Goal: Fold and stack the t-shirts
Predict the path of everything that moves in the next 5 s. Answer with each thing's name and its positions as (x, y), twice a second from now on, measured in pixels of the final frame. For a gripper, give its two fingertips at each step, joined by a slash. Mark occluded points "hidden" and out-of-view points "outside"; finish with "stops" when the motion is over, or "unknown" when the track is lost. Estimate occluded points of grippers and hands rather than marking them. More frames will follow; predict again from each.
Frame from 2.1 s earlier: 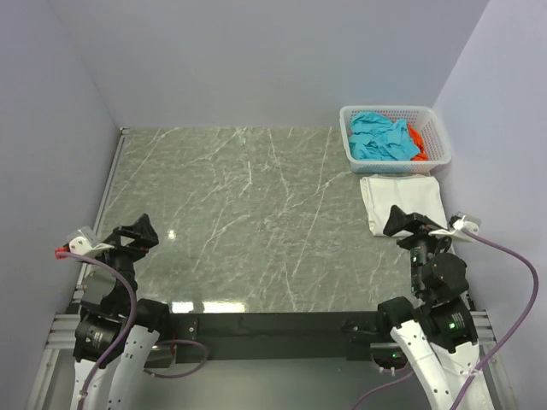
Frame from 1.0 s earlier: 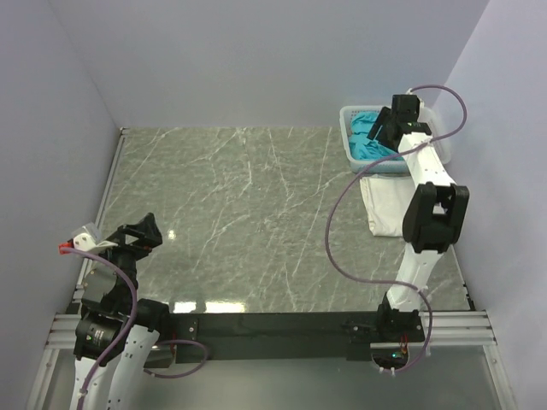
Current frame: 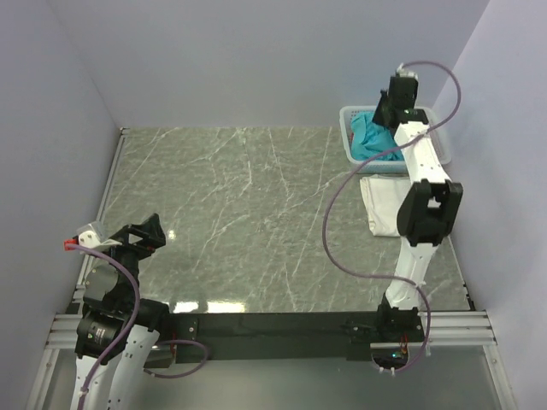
turquoise t-shirt: (380, 137) (321, 65) (269, 198) (280, 249) (280, 249) (278, 246) (263, 221) (251, 208) (257, 229) stops
robot's left gripper: (128, 226)/(155, 213) (129, 225)/(156, 213) (137, 221)/(165, 211) (188, 230)/(209, 225) (228, 278)/(248, 274) (241, 289)/(250, 288) (222, 227)/(222, 227) (213, 210)/(213, 210) (235, 286)/(244, 286) (223, 266)/(244, 258) (224, 263)/(229, 261)
robot's right gripper: (378, 117)/(378, 117) (352, 15)/(352, 15) (313, 102)/(313, 102) (315, 192)/(334, 193) (299, 251)/(314, 250) (284, 250)/(297, 251) (291, 225)/(305, 227) (288, 220)/(302, 220) (299, 211)/(315, 211) (288, 197)/(303, 197) (311, 210)/(311, 210)

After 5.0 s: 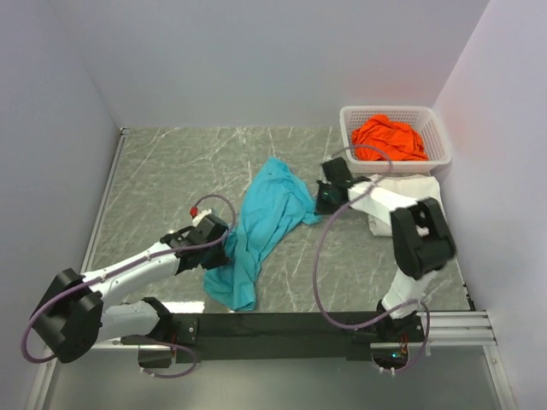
turquoise t-shirt: (259, 231) (265, 232) (263, 232) (263, 232) (263, 232) (263, 232) (267, 227) (264, 223) (257, 222) (255, 218) (254, 215)
robot's left gripper: (225, 261)/(228, 260) (211, 220)/(211, 220) (183, 217)/(209, 210) (181, 235)/(207, 225) (185, 239)/(210, 229) (186, 242)/(211, 232) (185, 248)/(209, 236) (185, 244)/(208, 232) (196, 240)/(217, 231) (200, 198)/(200, 198) (178, 213)/(201, 203)
robot's right gripper: (316, 213)/(316, 213) (336, 257)/(337, 258) (328, 208)/(339, 211) (327, 194)/(338, 194) (322, 189)/(333, 189) (322, 190)/(330, 190) (325, 185)/(325, 185) (344, 159)/(344, 159) (344, 228)/(344, 228) (348, 229)/(348, 229) (348, 232)/(348, 232)

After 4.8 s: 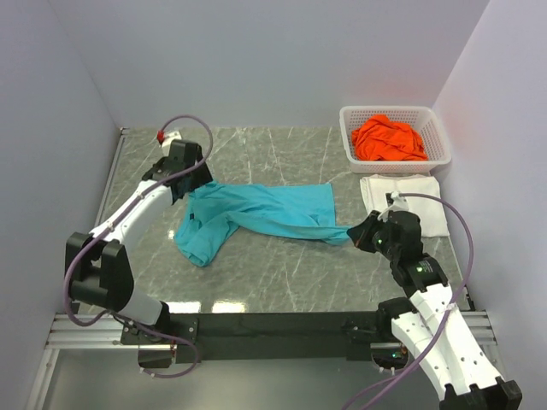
robot's left gripper: (179, 187)/(204, 178) (185, 244)/(206, 233) (194, 236)/(194, 236) (204, 226)/(210, 223) (210, 258)/(219, 252) (189, 243)/(199, 234) (197, 244)/(202, 239) (220, 211)/(224, 209) (229, 230)/(250, 227) (223, 256)/(237, 248) (230, 235)/(230, 235)

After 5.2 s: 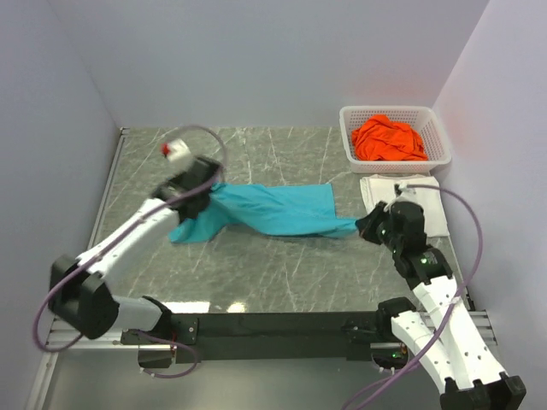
turquoise t-shirt: (256, 210) (246, 156) (240, 176) (248, 214) (246, 224) (247, 214) (246, 213) (245, 213) (247, 212) (252, 212) (254, 213)
robot's left gripper: (193, 190)/(193, 190) (81, 110)/(81, 110) (12, 88)/(12, 88) (155, 140)/(155, 140) (171, 145)/(171, 145) (171, 142)/(171, 142) (163, 142)/(163, 142) (166, 156)/(167, 156) (168, 140)/(171, 140) (158, 146)/(182, 139) (163, 219)/(180, 209)
robot's right gripper: (358, 221)/(358, 221) (405, 134)/(405, 134) (456, 119)/(456, 119) (362, 157)/(362, 157) (351, 165)/(351, 165) (351, 156)/(351, 156) (350, 149)/(350, 149) (352, 150)/(352, 150) (351, 140)/(351, 140) (339, 136)/(353, 136) (312, 190)/(325, 190)

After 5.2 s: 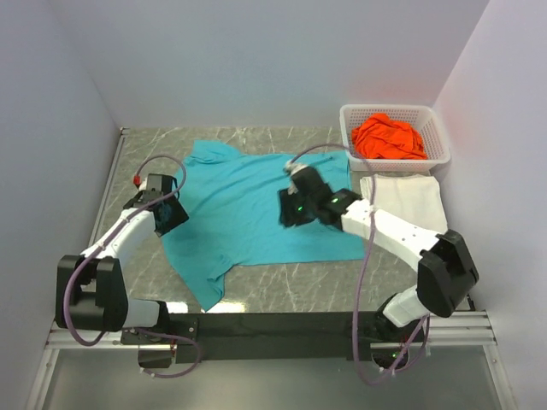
robot's left gripper: (169, 229)/(183, 221) (168, 235)/(179, 229) (149, 228)/(171, 219) (141, 220)/(165, 206) (138, 230)/(161, 215) (136, 231)/(158, 215) (137, 230)/(159, 215) (137, 230)/(159, 215) (136, 230)/(158, 214) (125, 225)/(146, 207) (120, 224)/(140, 205)
robot's right gripper: (281, 221)/(291, 218) (278, 256)/(288, 252) (280, 258)/(289, 252) (208, 269)/(213, 258) (206, 278)/(209, 268) (204, 272)/(205, 271) (218, 269)/(218, 269) (235, 272)/(235, 272) (223, 273)/(225, 266) (215, 287)/(217, 282) (205, 299)/(205, 294)

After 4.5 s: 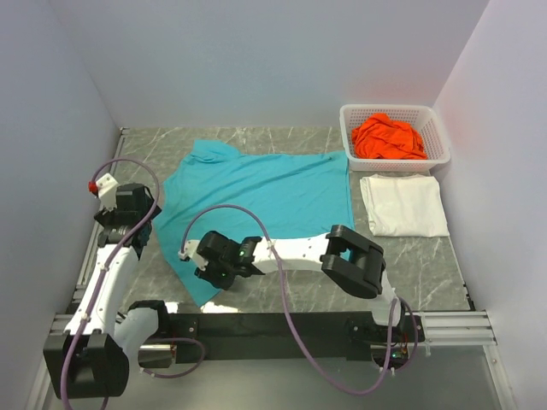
robot's left gripper: (125, 225)/(146, 207) (120, 224)/(140, 205) (122, 223)/(143, 204) (159, 232)/(181, 217) (166, 246)/(183, 233) (162, 253)/(173, 240) (155, 259)/(167, 241) (161, 267)/(168, 256) (164, 267)/(171, 257) (169, 264)/(174, 257) (171, 262)/(176, 256)
robot's right gripper: (215, 287)/(217, 282) (205, 299)/(205, 294) (198, 304)/(199, 298) (275, 234)/(284, 229) (314, 243)/(324, 243) (317, 252)/(327, 252) (332, 235)/(349, 239) (353, 236)/(368, 244) (358, 249)/(371, 257) (357, 258)/(369, 266) (360, 262)/(363, 263)

